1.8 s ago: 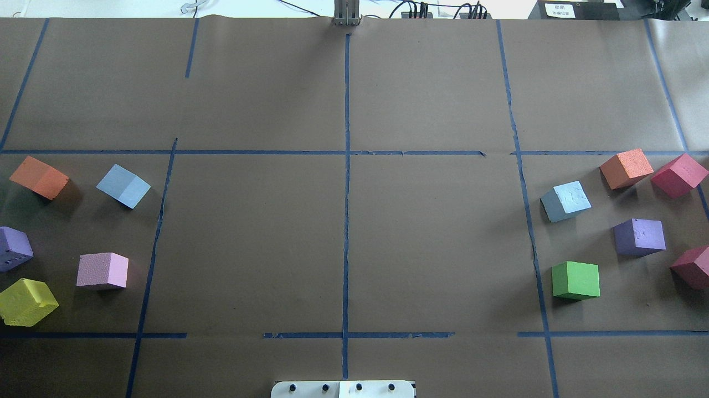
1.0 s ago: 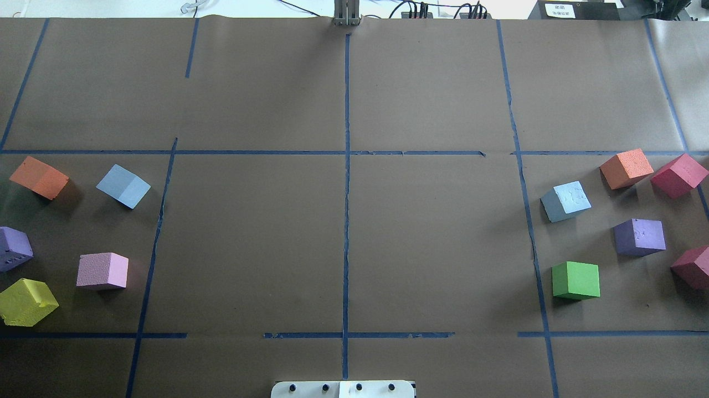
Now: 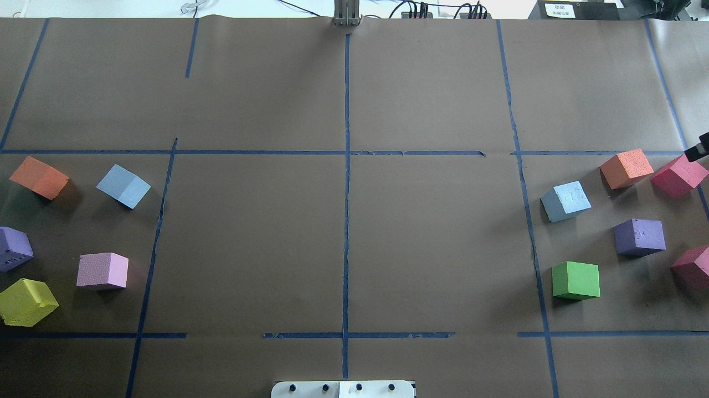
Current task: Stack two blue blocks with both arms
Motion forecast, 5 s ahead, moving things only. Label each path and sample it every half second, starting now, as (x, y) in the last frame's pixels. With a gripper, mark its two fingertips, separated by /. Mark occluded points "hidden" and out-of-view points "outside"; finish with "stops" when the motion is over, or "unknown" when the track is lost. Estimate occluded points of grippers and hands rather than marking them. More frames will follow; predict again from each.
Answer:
light blue block: (565, 201) (565, 201) (565, 201) (565, 201) (562, 201) (541, 200) (477, 200) (412, 199) (359, 200) (352, 203) (345, 207)
robot's right gripper: (659, 153)/(700, 151) (581, 167)/(620, 163) (550, 184)/(587, 178) (546, 195)/(583, 188) (547, 205)/(576, 199) (524, 196)/(545, 193) (419, 184)/(441, 187) (359, 186)/(382, 191) (343, 198)/(366, 203) (335, 206)/(358, 210) (321, 196)/(361, 203)

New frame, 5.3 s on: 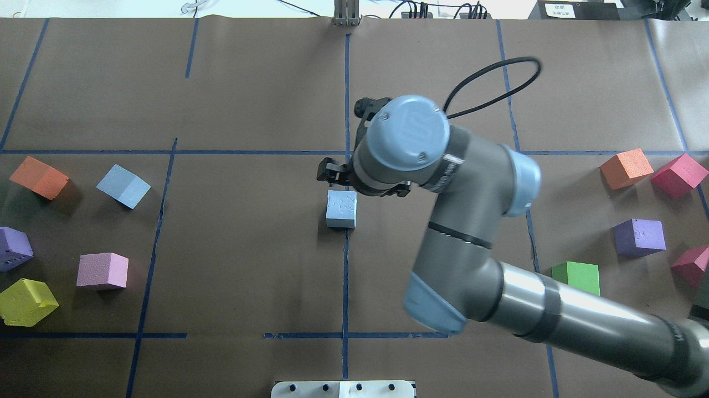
light blue block: (123, 186) (123, 186) (123, 186) (123, 186) (123, 186) (124, 187) (126, 187) (181, 185) (243, 183) (300, 207) (336, 207)
robot's left gripper: outside (63, 146)/(95, 169) (84, 151)/(114, 176) (98, 158)/(128, 179) (106, 173)/(135, 193) (107, 181)/(136, 201) (113, 185)/(137, 202) (142, 171)/(161, 181) (229, 182)/(253, 188) (304, 216)/(330, 221) (323, 209)/(348, 214)
robot's right gripper: (351, 176)/(398, 185) (443, 158)/(492, 173) (461, 156)/(510, 170) (463, 158)/(512, 171) (464, 159)/(511, 172) (462, 162)/(510, 175) (461, 165)/(509, 177) (462, 166)/(510, 178) (476, 169)/(524, 181) (486, 167)/(535, 178) (493, 170)/(541, 181)

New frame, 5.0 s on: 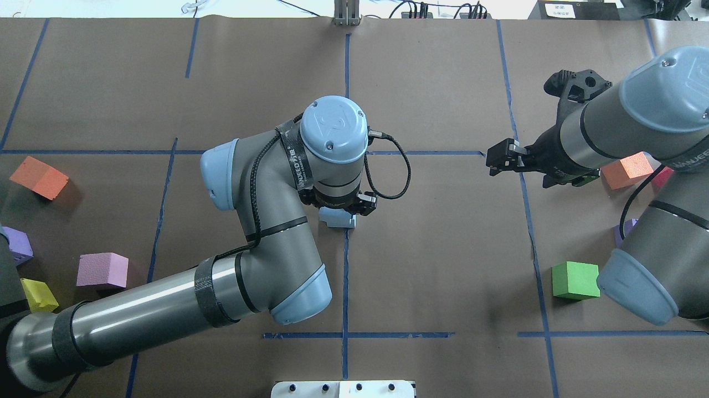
robot's left gripper: (323, 208)/(348, 213) (327, 205)/(352, 209) (328, 204)/(352, 209) (319, 201)/(361, 208) (297, 174)/(346, 179) (174, 138)/(224, 150) (4, 93)/(46, 112) outside outside outside outside
robot's right gripper: (493, 170)/(542, 181) (501, 175)/(548, 186) (503, 178)/(550, 188) (503, 178)/(549, 188) (504, 175)/(551, 186) (543, 155)/(591, 165) (657, 129)/(702, 136) outside outside stops

